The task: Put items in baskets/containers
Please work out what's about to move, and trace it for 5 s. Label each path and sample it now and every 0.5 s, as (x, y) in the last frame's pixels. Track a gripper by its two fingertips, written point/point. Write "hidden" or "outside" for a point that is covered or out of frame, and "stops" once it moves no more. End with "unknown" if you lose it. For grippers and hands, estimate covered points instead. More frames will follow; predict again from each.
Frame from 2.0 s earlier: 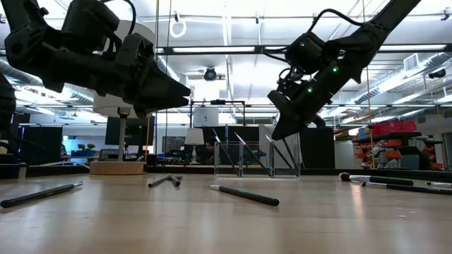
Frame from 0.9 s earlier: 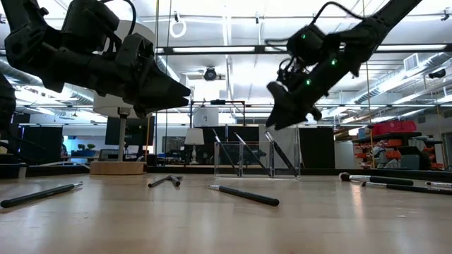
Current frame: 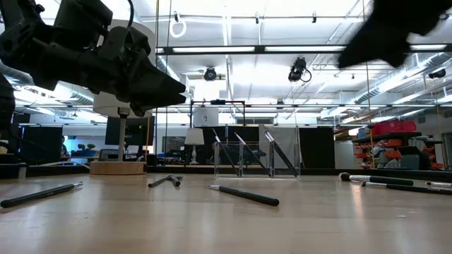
large powder brush: (376, 180) (376, 180) (376, 180) (374, 178) (357, 154) (331, 83) hidden hidden hidden (248, 56) (249, 97)
robot's left gripper: (186, 99)/(185, 89) (186, 100)/(185, 90) (186, 100)/(185, 90) (186, 100)/(185, 90) (186, 100)/(185, 90) (189, 66)/(185, 54) (214, 26)/(207, 10) outside outside (251, 37)/(251, 34) (246, 90)/(248, 88)
robot's right gripper: (339, 61)/(339, 66) (426, 140)/(432, 141) (382, 180)/(398, 181) (385, 187)/(387, 187) (354, 157)/(355, 157) (315, 67)/(316, 69) outside/(232, 3) outside (223, 6)/(224, 12) (268, 115)/(280, 122) (287, 121)/(297, 129)

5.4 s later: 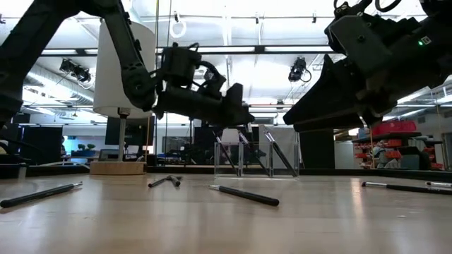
large powder brush: (250, 131) (249, 139) (248, 147) (255, 150) (260, 152) stops
robot's left gripper: (251, 119)/(254, 117) (251, 127)/(254, 125) (248, 132)/(254, 128) (247, 110)/(255, 105) (224, 72)/(231, 68) (164, 87)/(165, 80) (67, 136)/(67, 126) outside outside outside (18, 155)/(36, 155)
robot's right gripper: (287, 120)/(296, 128) (286, 120)/(296, 127) (286, 119)/(295, 126) (286, 119)/(295, 126) (285, 119)/(295, 126) (277, 139)/(288, 144) (264, 137)/(277, 143) (260, 141)/(273, 144) (259, 144)/(271, 145) stops

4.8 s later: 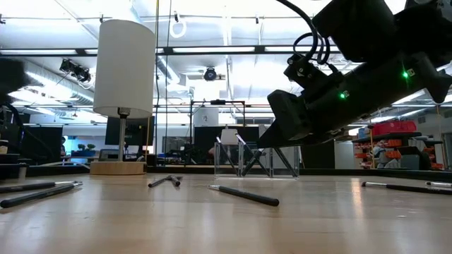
thin small-tipped makeup brush: (30, 187) (38, 188) (37, 189) (32, 188) (33, 188) (35, 187) (37, 186) (38, 186) (40, 163) (42, 131) (76, 94)
fine-tipped black liner brush: (42, 194) (46, 194) (53, 194) (45, 194) (46, 194) (47, 194) (48, 193) (64, 194) (63, 194) (64, 194) (56, 193)
robot's left gripper: outside/(4, 180) (37, 176)/(57, 172) (65, 184)/(77, 184) (46, 188)/(53, 191) (21, 193)/(21, 194) (33, 193)/(32, 197) (43, 193)/(43, 193) (42, 192)/(42, 192) (59, 170)/(59, 170) (86, 126)/(86, 126) (96, 88)/(96, 87)
robot's right gripper: (258, 145)/(271, 145) (258, 145)/(271, 145) (258, 145)/(271, 145) (258, 145)/(271, 145) (258, 145)/(271, 145) (258, 145)/(271, 146) (258, 145)/(271, 147) (258, 145)/(271, 147) (257, 145)/(270, 148) (232, 117)/(243, 127) (157, 87)/(170, 102)

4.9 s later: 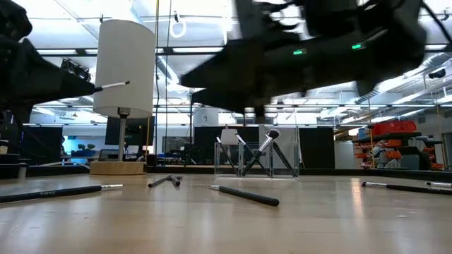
thin small-tipped makeup brush: (76, 94) (78, 92) (79, 92) (79, 92) (174, 68) (256, 92) (239, 106) (232, 118) (236, 130) (235, 142) (236, 150)
robot's left gripper: (94, 89)/(94, 88) (98, 87)/(98, 86) (101, 86)/(101, 86) (102, 89)/(103, 86) (101, 100)/(103, 92) (107, 104)/(111, 97) (107, 106)/(111, 99) stops
robot's right gripper: (182, 84)/(191, 99) (113, 81)/(124, 99) (109, 65)/(117, 80) (113, 77)/(114, 78) (178, 65)/(178, 65) (253, 73)/(253, 73) (236, 82)/(236, 82) (230, 103)/(230, 103) (232, 115)/(233, 115) (229, 120)/(233, 121) (212, 102)/(223, 107)

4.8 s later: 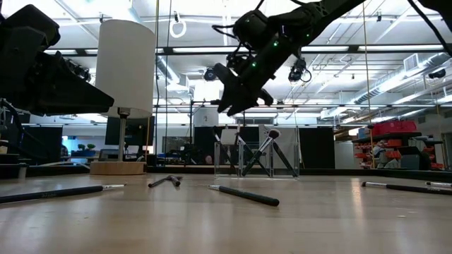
round-tipped eyeshadow brush: (410, 188) (410, 188) (410, 188) (410, 188) (410, 188) (410, 188) (411, 188) (398, 175) (343, 115) (296, 64) (259, 28)
robot's left gripper: (109, 107)/(113, 102) (109, 108)/(113, 103) (108, 111)/(112, 106) (113, 115)/(119, 110) (112, 121)/(118, 117) (129, 119)/(138, 122) (140, 128)/(149, 134) (145, 131)/(150, 138) (173, 125)/(176, 129) (213, 72)/(212, 67) (218, 5)/outside
robot's right gripper: (219, 111)/(228, 114) (204, 90)/(214, 95) (207, 75)/(215, 80) (321, 148)/(326, 148) (407, 161)/(418, 161) (390, 193)/(399, 193) (394, 195)/(395, 195) (383, 186)/(383, 187) (325, 129)/(325, 129) (251, 27)/(251, 28) (229, 4)/(229, 5)

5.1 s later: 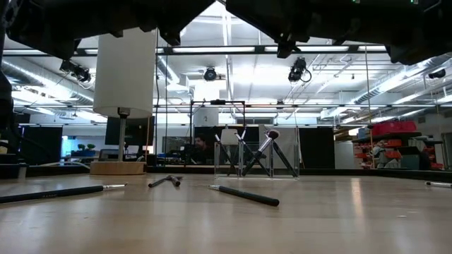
round-tipped eyeshadow brush: (251, 20) (251, 21) (251, 25) (248, 47) (241, 100) (240, 122) (245, 121) (250, 120) (264, 110) (284, 111) (288, 132)
robot's left gripper: outside (217, 0)/outside (219, 5)/(218, 1) (219, 20)/(218, 20) (220, 86)/(220, 85) (227, 89)/(227, 89) (227, 88)/(227, 87) (226, 78)/(226, 70) (187, 108)/(186, 103) (186, 102)/(185, 94) (186, 102)/(185, 94)
robot's right gripper: (229, 4)/(229, 5) (229, 4)/(229, 5) (228, 6)/(228, 8) (227, 41)/(228, 45) (259, 94)/(262, 102) (232, 99)/(239, 101) (221, 104)/(223, 104) (224, 106)/(225, 107) (261, 95)/(261, 95) (278, 99)/(279, 99) (281, 132)/(282, 133)

